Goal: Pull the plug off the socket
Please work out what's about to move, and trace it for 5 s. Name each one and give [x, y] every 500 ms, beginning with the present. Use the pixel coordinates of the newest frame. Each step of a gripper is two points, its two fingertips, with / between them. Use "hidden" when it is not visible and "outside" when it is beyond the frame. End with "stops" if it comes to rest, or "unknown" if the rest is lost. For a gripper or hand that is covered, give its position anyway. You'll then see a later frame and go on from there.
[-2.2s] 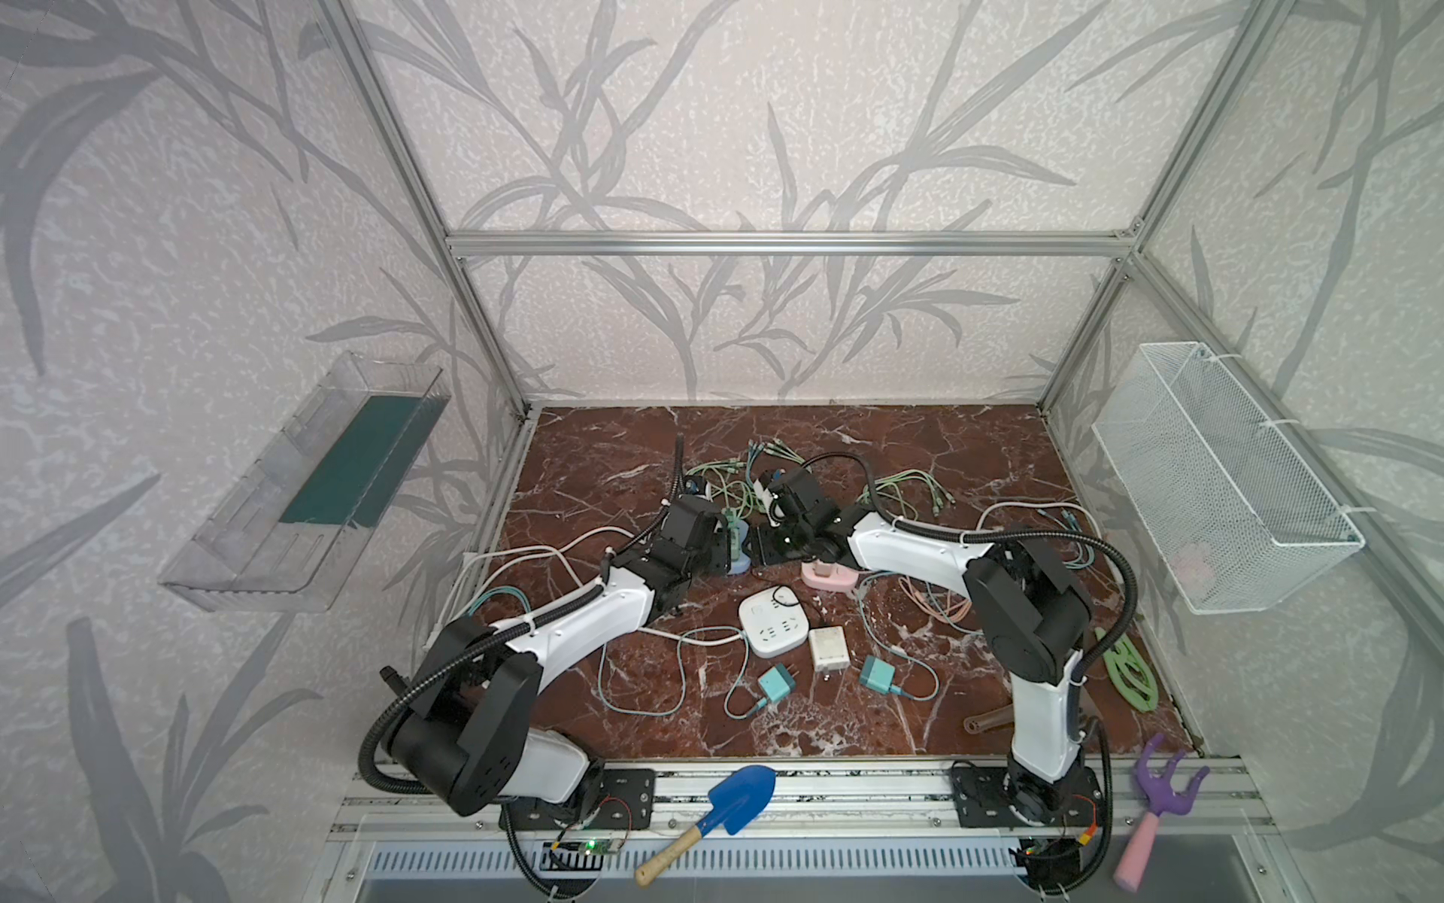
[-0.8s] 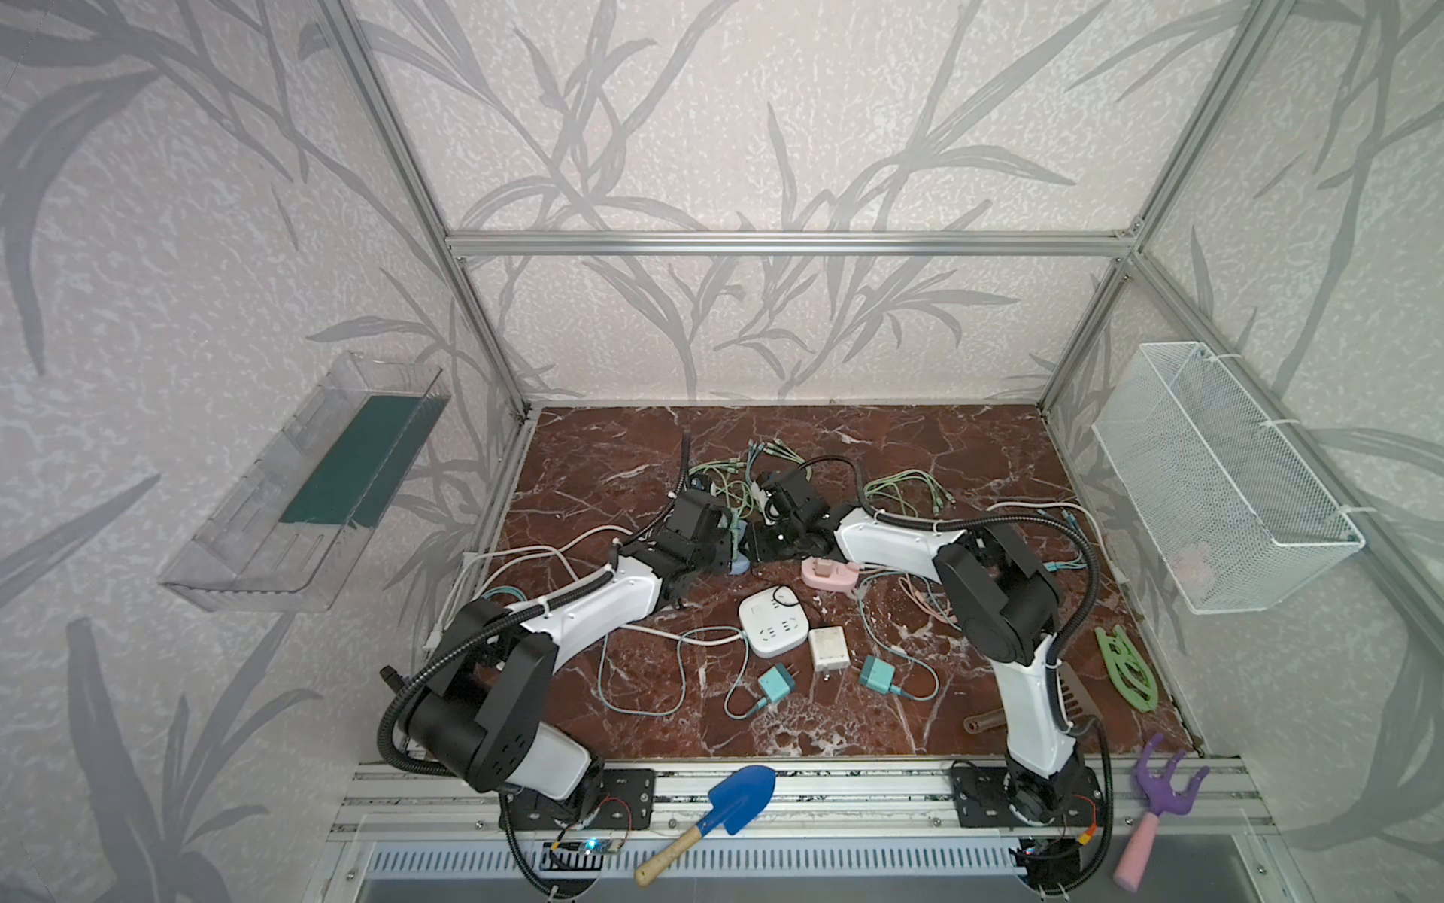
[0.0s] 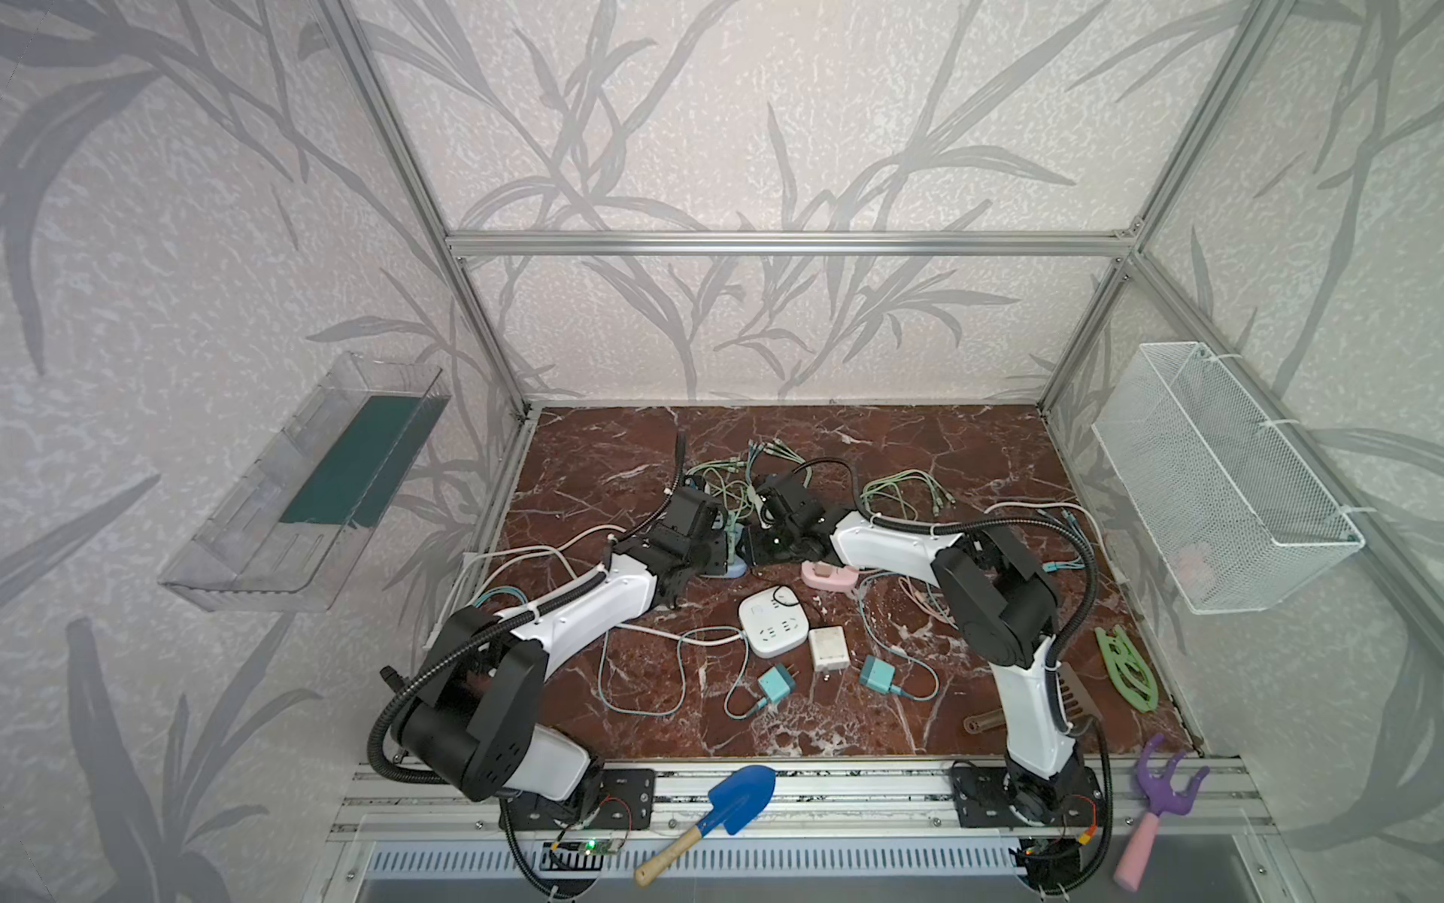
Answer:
robot's left gripper: [705, 545]/[718, 545] [701, 545]/[714, 545] [703, 535]/[715, 535] [679, 542]/[692, 541] [657, 570]/[669, 567] [662, 584]/[672, 579] [655, 590]/[670, 582] [635, 599]/[662, 585] [619, 595]/[652, 579] [636, 578]/[672, 570] [652, 563]/[688, 558]

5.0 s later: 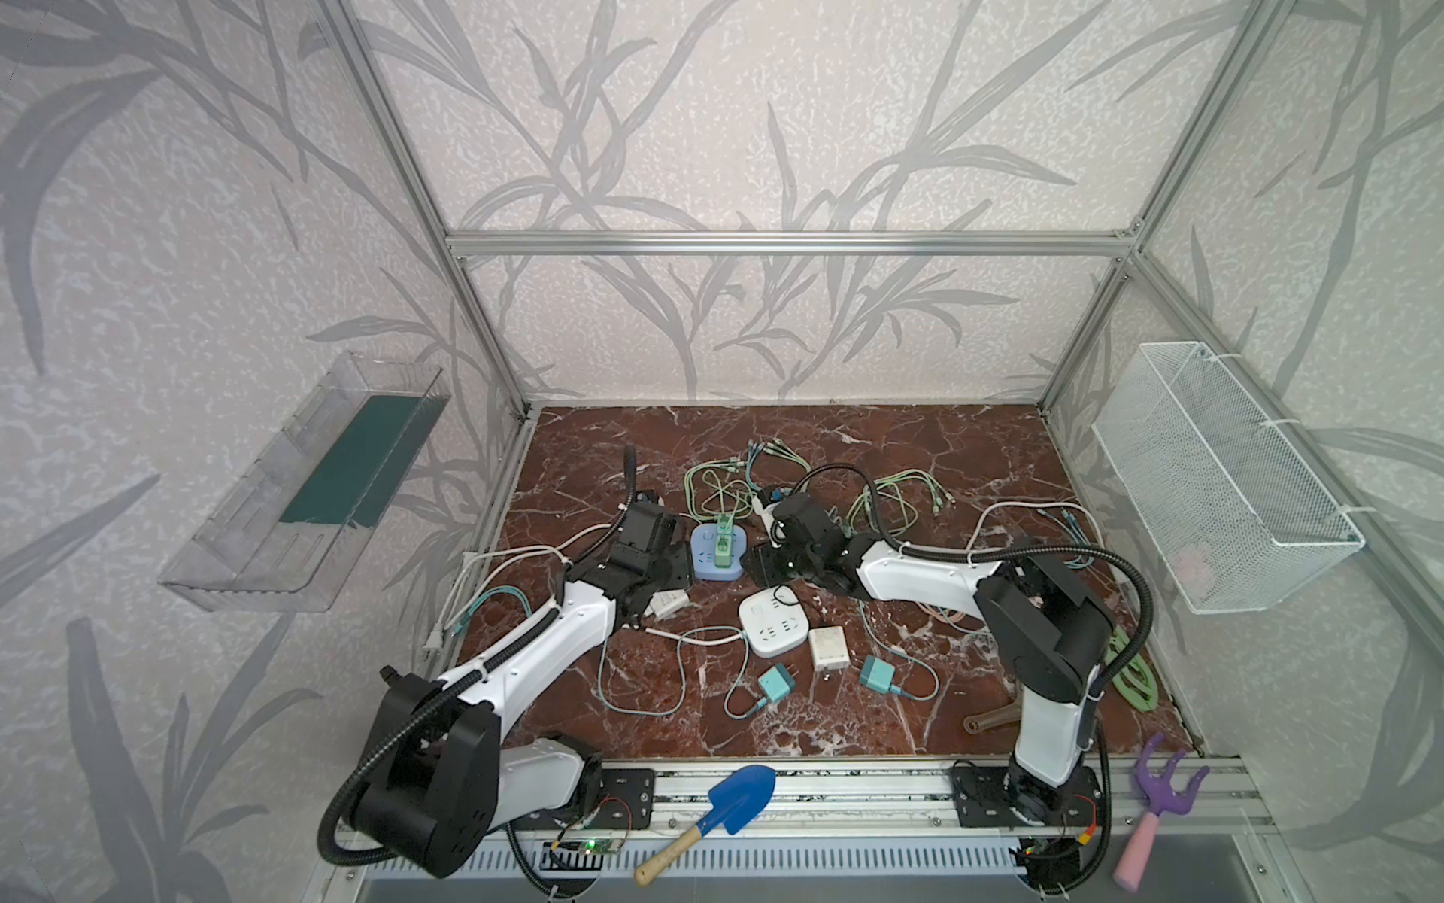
robot's right gripper: [740, 563]/[767, 552] [738, 559]/[762, 550] [719, 568]/[748, 558] [710, 553]/[735, 546] stops

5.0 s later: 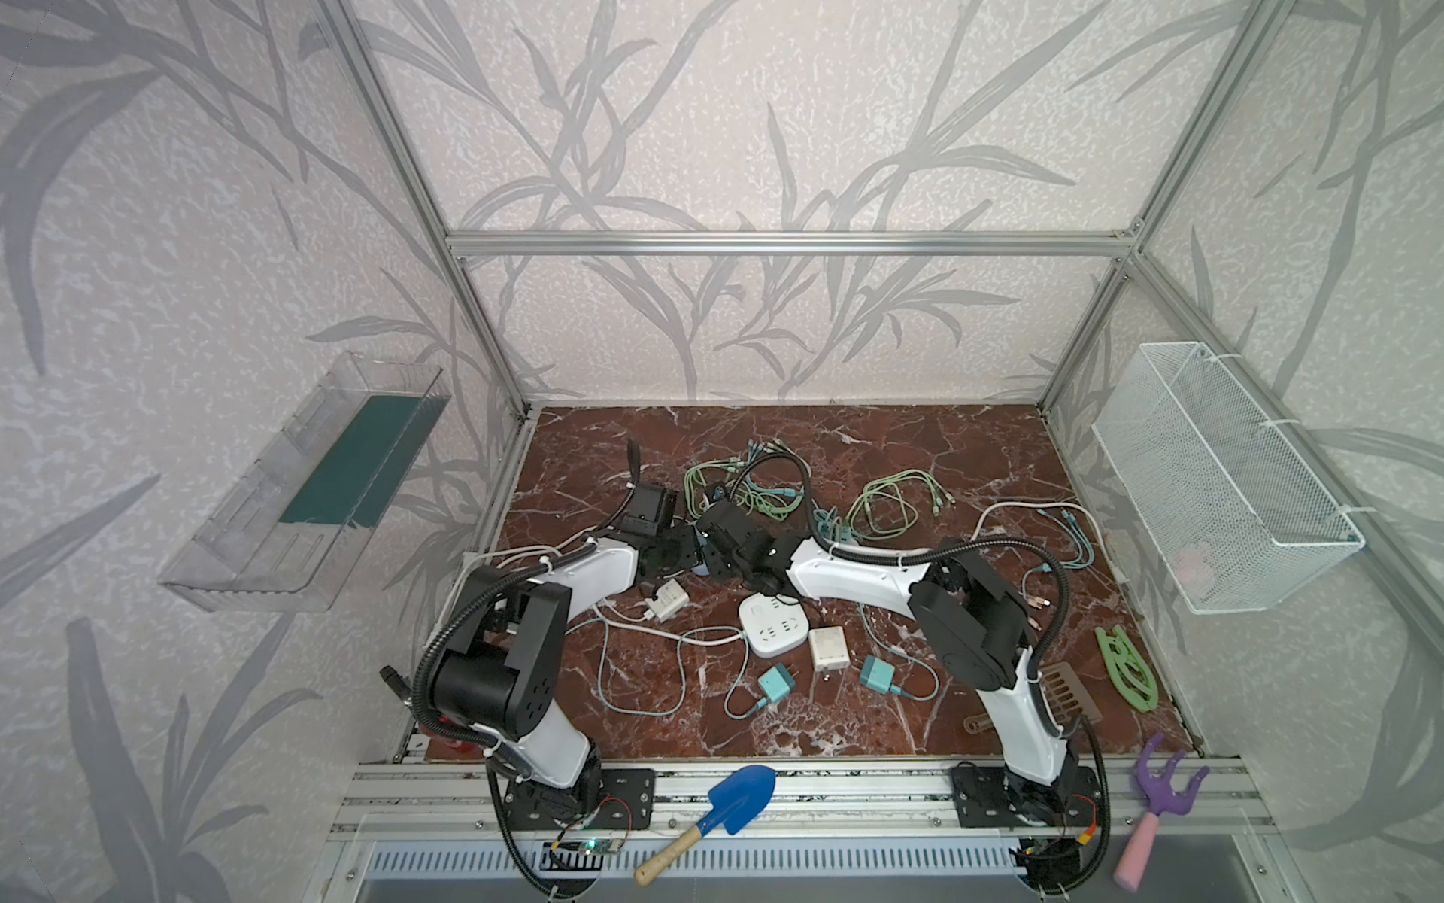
robot's right gripper: [714, 546]/[727, 540] [715, 546]/[729, 540] [717, 546]/[730, 540] [717, 546]/[731, 540] [717, 547]/[731, 541] [723, 543]/[737, 539] [718, 545]/[732, 537] [719, 544]/[732, 536] [722, 540]/[736, 533] [738, 536]/[752, 530] [754, 530]/[768, 524]

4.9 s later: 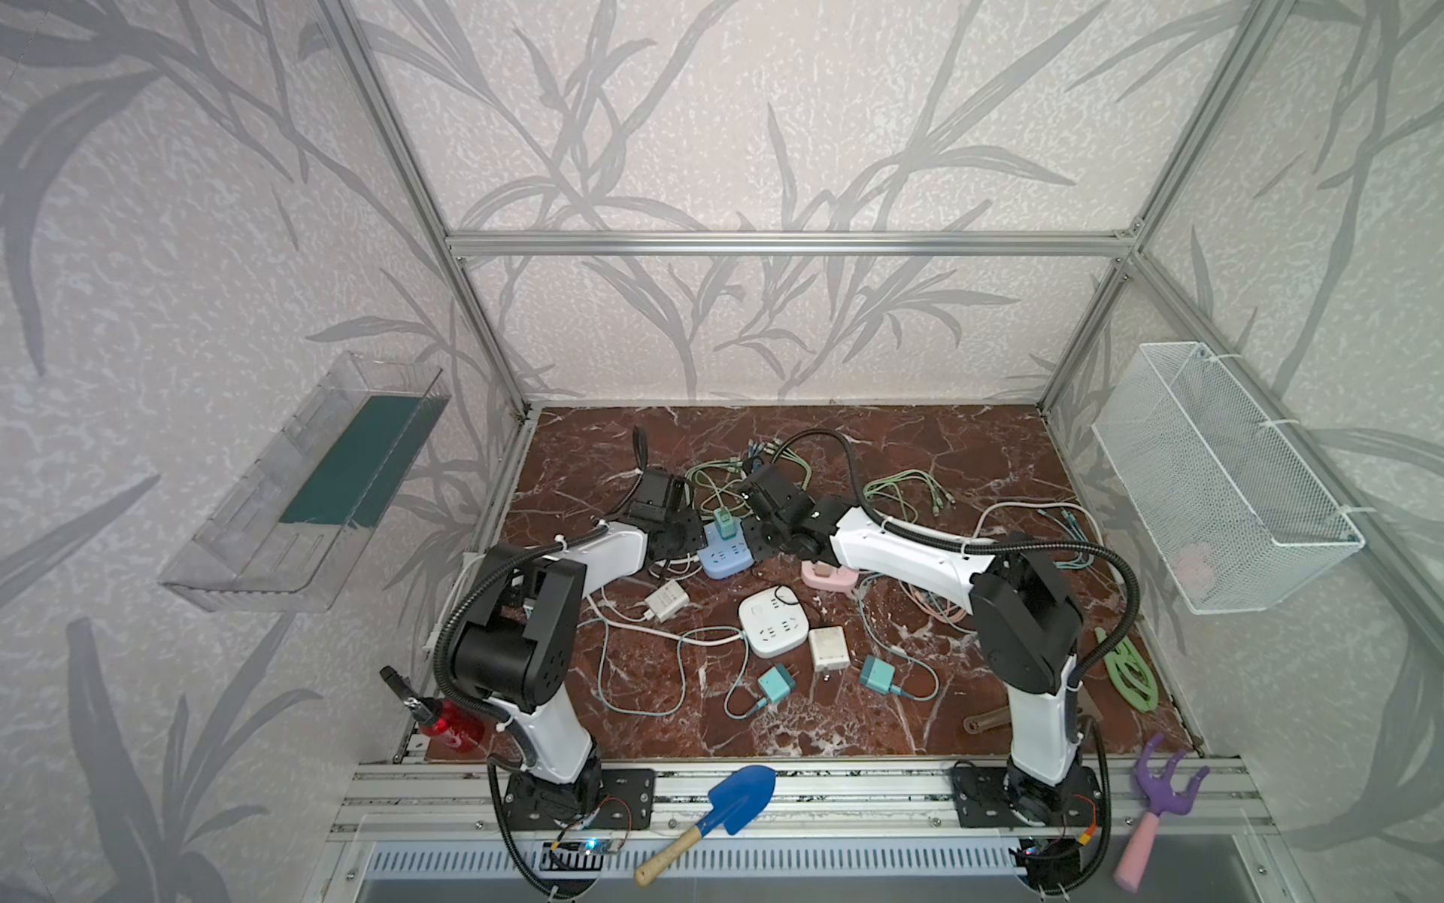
blue power socket: [724, 549] [719, 550] [705, 555] [694, 554] stops
robot's left gripper: [674, 542]/[701, 534] [673, 547]/[701, 539] [665, 551]/[695, 542] [651, 555]/[683, 547] [653, 544]/[687, 537] [652, 543]/[688, 538] [628, 539]/[668, 533] [615, 540]/[655, 531] [643, 531]/[682, 527] [658, 526]/[696, 524] [679, 525]/[715, 524]
robot's right gripper: [753, 529]/[767, 523] [748, 540]/[761, 533] [729, 549]/[742, 543] [719, 542]/[732, 537] [726, 556]/[739, 552] [737, 561]/[751, 558] [734, 563]/[757, 558] [743, 554]/[771, 547] [744, 534]/[773, 523] [758, 520]/[788, 505] [749, 536]/[771, 525]

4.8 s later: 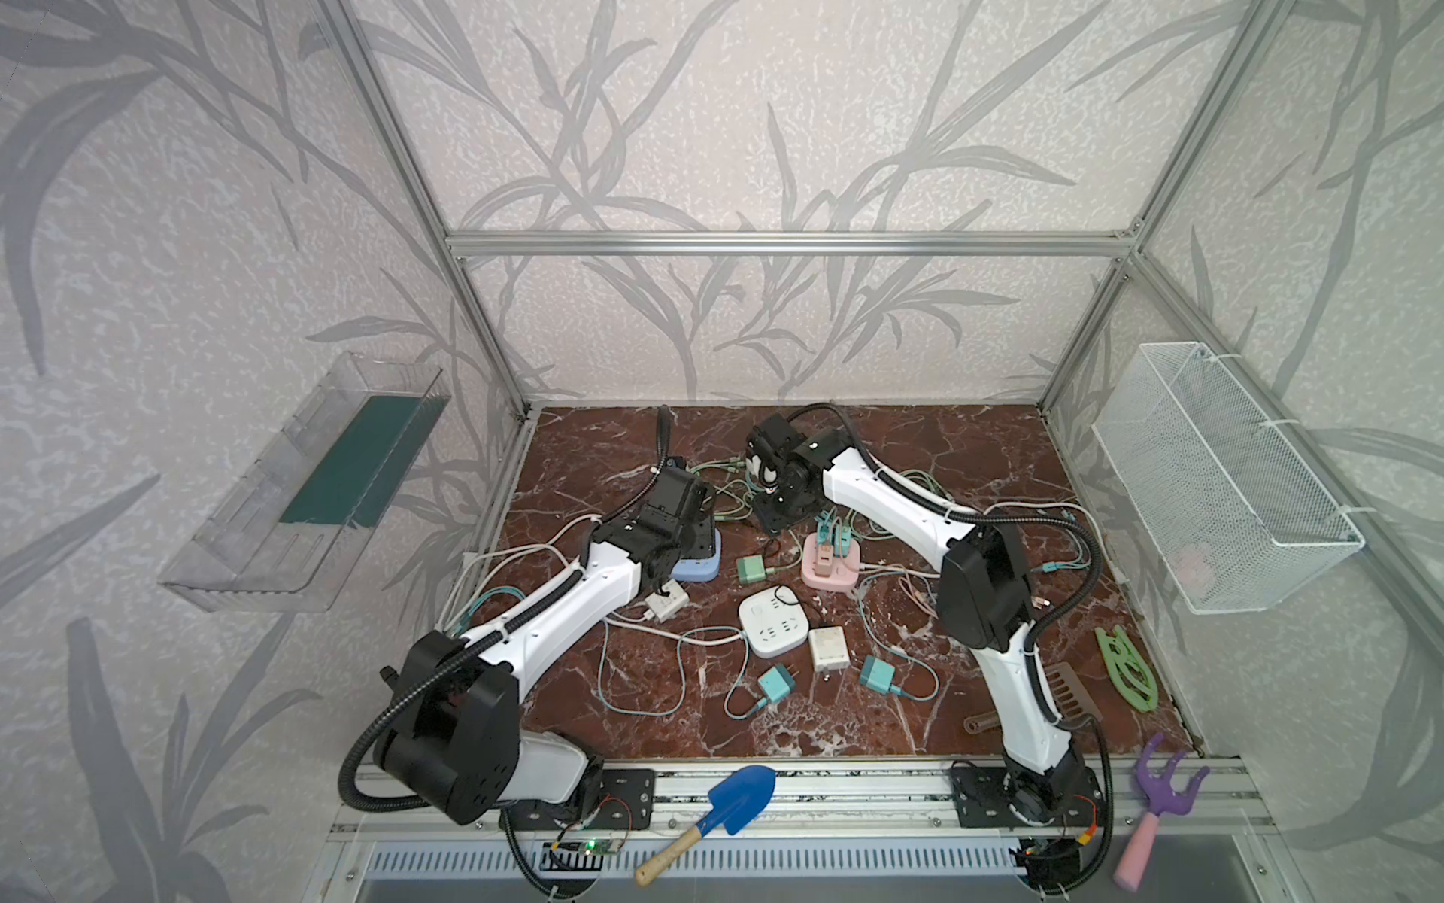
robot's left gripper: [671, 529]/[707, 528] [684, 530]/[717, 530] [684, 532]/[710, 532] [693, 534]/[705, 535] [692, 535]/[704, 535] [693, 534]/[706, 534] [694, 533]/[706, 533] [679, 523]/[691, 523] [680, 506]/[692, 505] [700, 501]/[710, 498] [705, 509]/[716, 505]
robot's right gripper: [761, 529]/[787, 516] [735, 540]/[754, 532] [721, 542]/[740, 537] [717, 540]/[737, 536] [710, 541]/[728, 538] [712, 541]/[728, 538] [715, 540]/[732, 536] [727, 542]/[745, 537] [716, 539]/[739, 532] [716, 526]/[738, 522] [756, 512]/[778, 510]

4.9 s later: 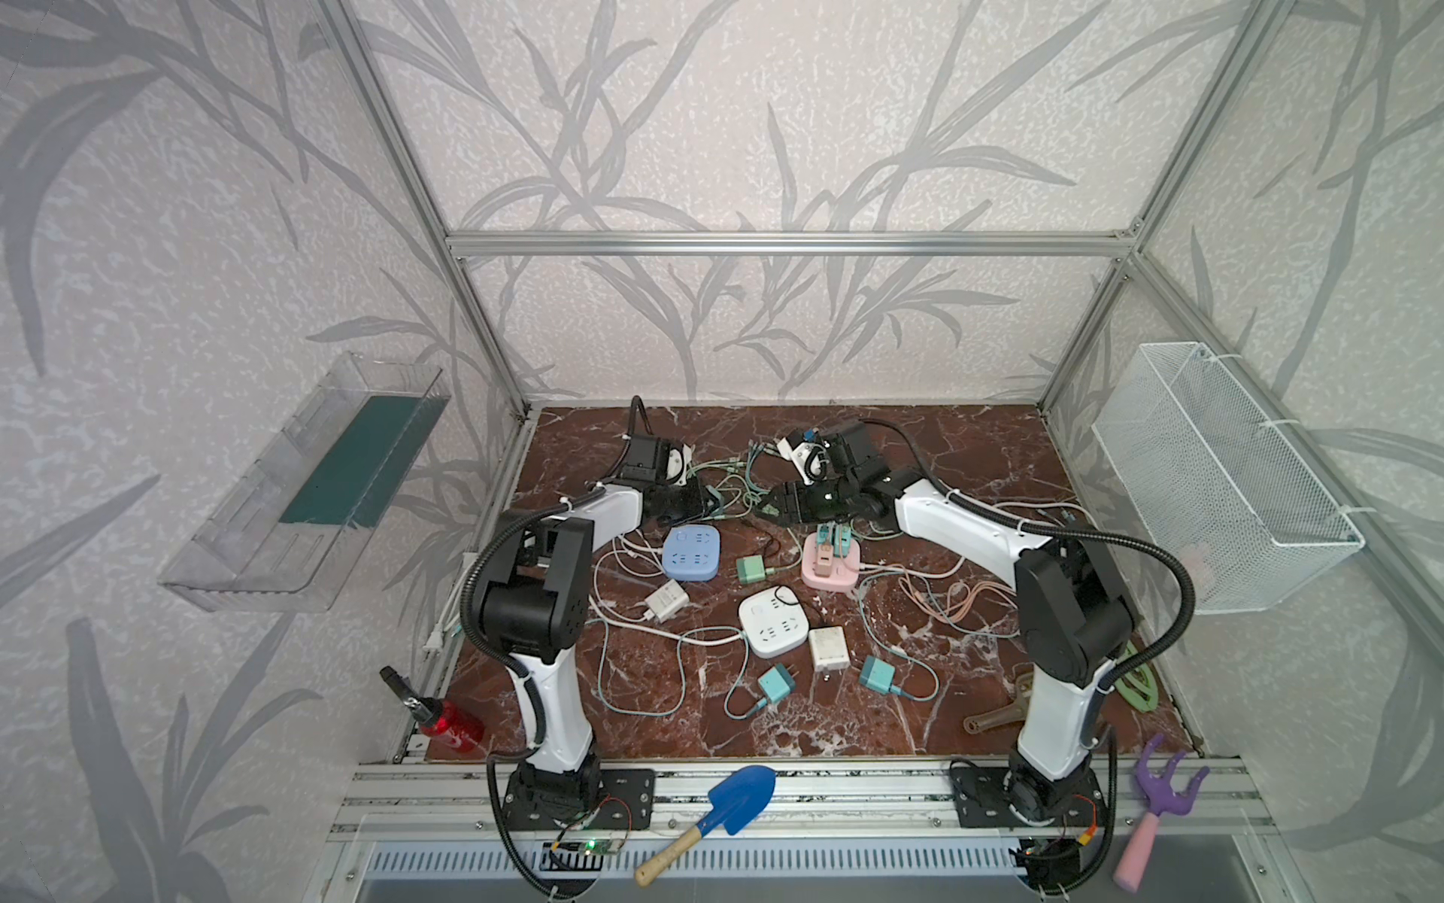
robot's left gripper: [707, 506]/[716, 503] [688, 515]/[715, 506] [661, 507]/[696, 498] [656, 493]/[695, 486] [719, 523]/[765, 529] [771, 552]/[821, 563] [797, 565]/[841, 576] [808, 561]/[840, 569] stops
robot's right gripper: [753, 512]/[775, 511] [784, 505]/[806, 502] [828, 496]/[851, 494] [852, 521]/[877, 518] [863, 557]/[888, 554] [863, 569]/[888, 564] [860, 574]/[883, 570] [857, 563]/[881, 559] [857, 552]/[882, 548] [852, 555]/[875, 550] [851, 549]/[869, 546]

